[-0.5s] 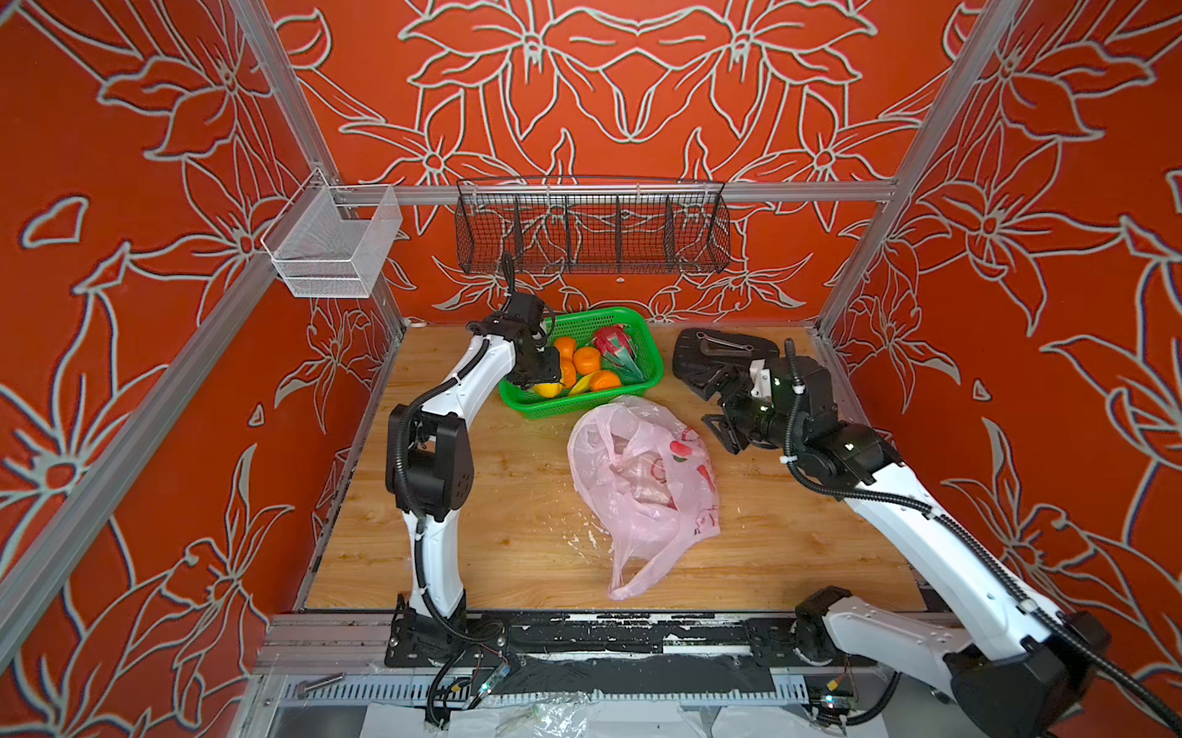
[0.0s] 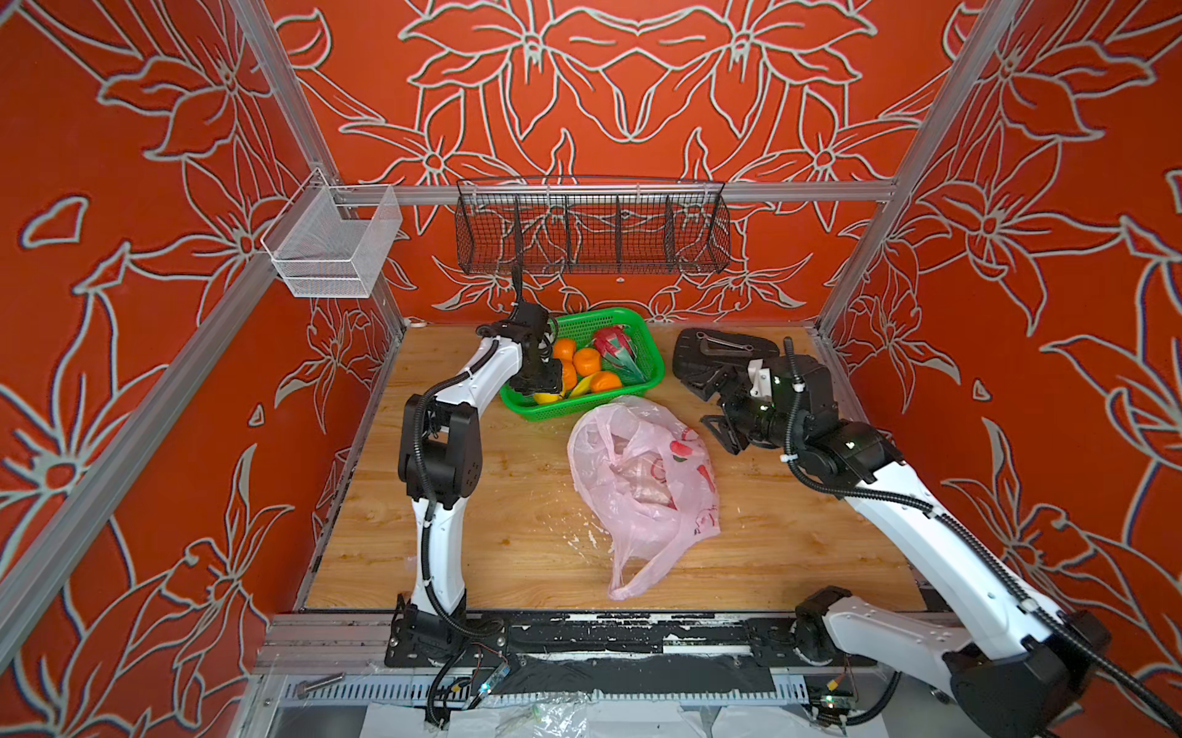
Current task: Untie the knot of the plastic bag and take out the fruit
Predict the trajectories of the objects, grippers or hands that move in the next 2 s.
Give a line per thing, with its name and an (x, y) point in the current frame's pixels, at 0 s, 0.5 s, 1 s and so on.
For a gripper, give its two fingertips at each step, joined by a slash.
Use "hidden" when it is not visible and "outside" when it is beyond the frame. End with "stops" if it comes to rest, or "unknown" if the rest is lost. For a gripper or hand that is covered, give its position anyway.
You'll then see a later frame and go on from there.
left gripper: (528, 395)/(560, 389) (528, 397)/(565, 389) (540, 400)/(547, 382) (524, 450)/(524, 427) (515, 469)/(515, 446)
right gripper: (702, 419)/(706, 387) (702, 419)/(706, 387) (737, 416)/(734, 393) (750, 430)/(756, 413) (735, 456)/(735, 435)

